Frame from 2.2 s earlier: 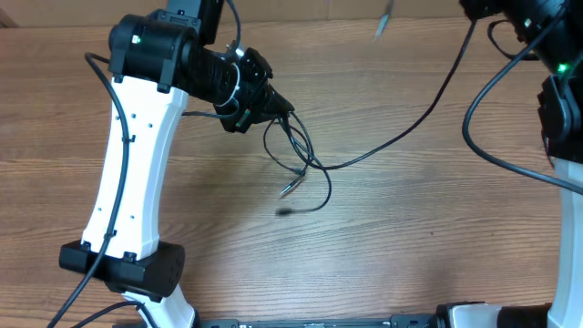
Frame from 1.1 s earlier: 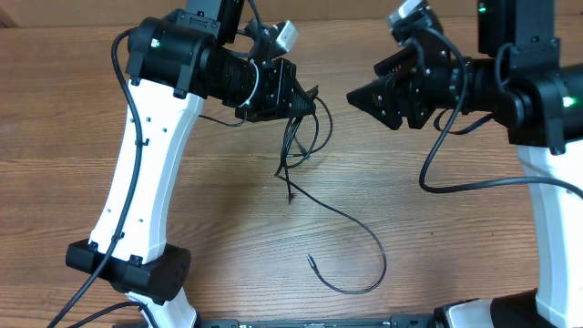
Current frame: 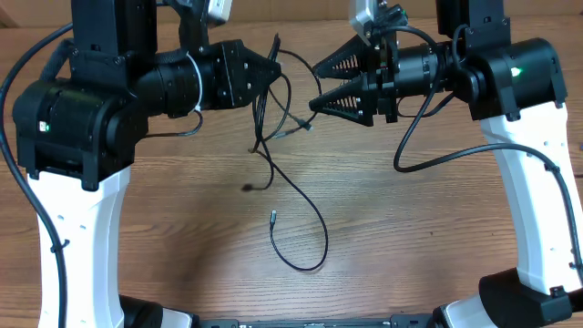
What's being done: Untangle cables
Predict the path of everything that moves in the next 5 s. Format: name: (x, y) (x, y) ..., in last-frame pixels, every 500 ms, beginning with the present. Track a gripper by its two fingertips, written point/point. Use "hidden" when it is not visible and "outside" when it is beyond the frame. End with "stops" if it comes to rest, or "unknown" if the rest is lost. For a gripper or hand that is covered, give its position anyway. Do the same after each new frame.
long black cable with silver plugs: (294, 161) (292, 150) (293, 147) (295, 146) (297, 145) (299, 144) (298, 146) (297, 148) (296, 149) (296, 151) (297, 162)
thin black cable with black plugs: (270, 120) (276, 110) (280, 108) (283, 108) (289, 105) (290, 104) (288, 108) (285, 111) (288, 115) (289, 120) (289, 121)
robot's left gripper: (279, 68)/(279, 68) (288, 55)/(288, 55) (297, 55)/(297, 55) (296, 59)/(296, 59) (298, 57)/(299, 57) (306, 58)/(306, 58) (300, 64)/(301, 64) (297, 64)/(298, 64) (303, 57)/(303, 57) (301, 58)/(302, 57) (285, 62)/(289, 60)
robot's right gripper: (314, 106)/(314, 75) (296, 103)/(294, 83) (295, 103)/(293, 80) (316, 81)/(321, 49) (305, 82)/(310, 46) (299, 66)/(299, 66) (332, 42)/(332, 42) (338, 47)/(345, 25) (291, 89)/(290, 66) (290, 81)/(290, 81) (296, 91)/(296, 91)

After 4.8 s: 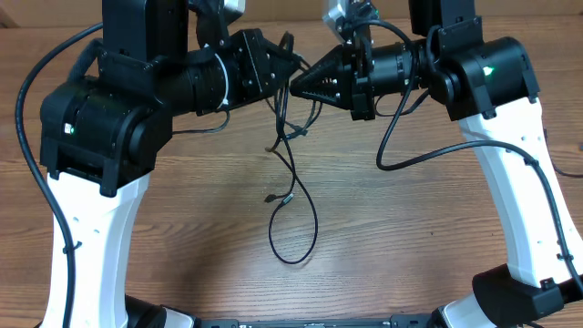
long black cable with silver plugs: (294, 153) (302, 175) (315, 187) (314, 169) (332, 148) (327, 154) (319, 160) stops
thin black cable with black plugs: (285, 124) (294, 117) (314, 138) (313, 120) (344, 100) (337, 110) (327, 117) (318, 123) (316, 127) (314, 129) (314, 132)
robot's left gripper: (293, 62)/(295, 61) (284, 59)/(287, 57) (295, 60)/(297, 59) (298, 68)/(301, 67) (312, 82)/(315, 82) (312, 85)/(326, 84) (315, 85)/(327, 86) (321, 86)/(321, 86) (320, 91)/(320, 91) (319, 93)/(319, 93) (323, 95)/(323, 95)
robot's right gripper: (294, 91)/(294, 91) (304, 92)/(304, 92) (312, 93)/(312, 93) (326, 67)/(326, 67) (353, 30)/(353, 30) (348, 46)/(348, 46) (333, 59)/(333, 59) (334, 59)/(334, 59) (372, 35)/(372, 35) (366, 43)/(397, 31) (331, 98)/(346, 70)

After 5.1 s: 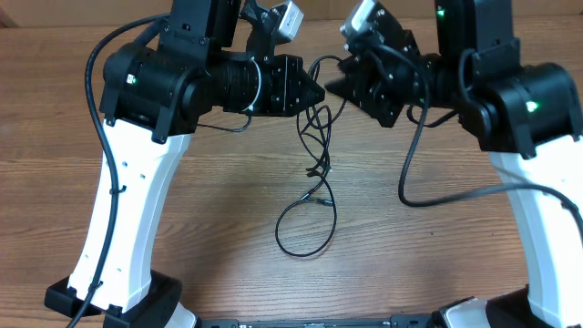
long black cable with silver plugs: (315, 162) (315, 159) (316, 161) (319, 159) (323, 155) (324, 168) (322, 170) (325, 172) (329, 179) (328, 182) (330, 188)
thin black cable with black plugs: (315, 132) (312, 131) (312, 131) (319, 130) (318, 128) (319, 136) (315, 142) (321, 146) (328, 152) (327, 156) (331, 165)
robot's left gripper: (323, 95)/(323, 95) (326, 96)/(326, 96) (326, 96)/(326, 96) (337, 98)/(338, 98) (339, 95)/(339, 95) (337, 109)/(337, 109) (336, 109)/(338, 109) (347, 112)/(348, 112) (358, 117)/(359, 117) (354, 127)/(355, 127) (333, 125)/(336, 125)
robot's right gripper: (330, 87)/(336, 74) (333, 61)/(338, 55) (332, 70)/(358, 34) (337, 55)/(338, 55) (347, 36)/(347, 36) outside (384, 54)/(410, 31) (374, 70)/(393, 38) (356, 68)/(357, 65) (361, 42)/(361, 42) (358, 71)/(379, 46)

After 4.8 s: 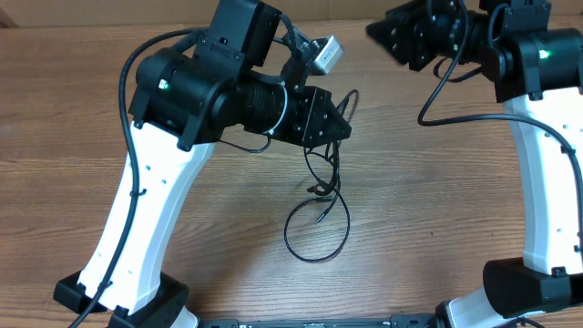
long black cable with silver plugs: (326, 185) (335, 193) (344, 200) (350, 205) (350, 205) (350, 205) (349, 205) (347, 187) (350, 117) (366, 80) (366, 76)
thin black cable with black plugs: (324, 162) (341, 169) (359, 176) (369, 180) (369, 180) (369, 180) (368, 180) (363, 169) (352, 139) (343, 145) (343, 151)
robot's left gripper: (347, 132)/(349, 132) (319, 109)/(322, 109) (305, 105)/(309, 105) (274, 114)/(276, 114) (269, 120)/(275, 118) (267, 123)/(276, 121) (266, 124)/(277, 121) (265, 124)/(277, 121) (263, 123)/(276, 121) (254, 121)/(270, 117) (285, 121)/(298, 120)
robot's right gripper: (366, 36)/(384, 21) (355, 86)/(369, 54) (359, 93)/(378, 57) (384, 102)/(425, 94) (370, 143)/(403, 137) (360, 158)/(389, 143) (370, 159)/(374, 157) (359, 133)/(359, 133) (368, 6)/(368, 6) outside outside

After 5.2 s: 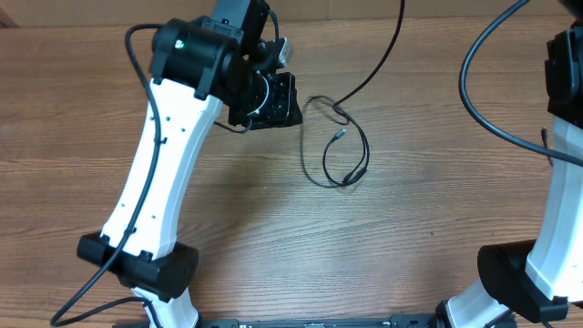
long black cable with silver plugs: (364, 77) (376, 85) (385, 91) (387, 102) (393, 107) (401, 109) (401, 109) (398, 109) (394, 109) (395, 108) (395, 98)
thin black cable with black plugs: (344, 153) (344, 153) (350, 156) (355, 160) stops
robot's left gripper: (289, 121)/(301, 120) (316, 112)/(329, 112) (347, 110)/(357, 113) (348, 112)/(357, 115) (349, 115)/(359, 119) (362, 117)/(374, 123) (369, 136)/(393, 130) (349, 134)/(367, 117) (356, 115)/(365, 96) (376, 120)/(385, 102) (393, 115)/(393, 115)

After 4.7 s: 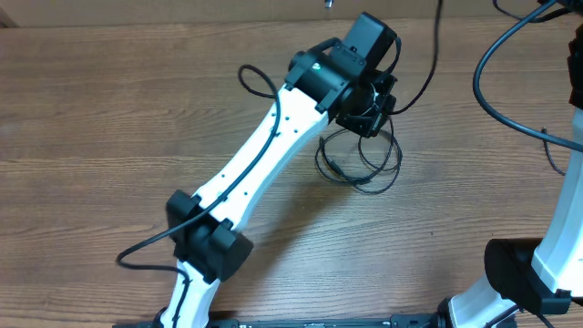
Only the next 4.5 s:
long black cable with silver plugs: (396, 108) (393, 92) (355, 80) (302, 96) (307, 118) (310, 105) (307, 102) (298, 104) (308, 83) (318, 80)
thin black cable with black plugs: (359, 162) (359, 158) (330, 148) (287, 143) (291, 150) stops
robot's left gripper: (391, 114)/(391, 114) (378, 102)/(378, 102) (323, 19)/(323, 19) outside outside outside outside outside outside outside
robot's right gripper: outside outside (472, 7)/(472, 8) (337, 75)/(343, 59) (322, 88)/(325, 56) (321, 87)/(314, 40) (321, 96)/(309, 43) (276, 101)/(273, 91) (323, 69)/(321, 43) (317, 73)/(313, 40)

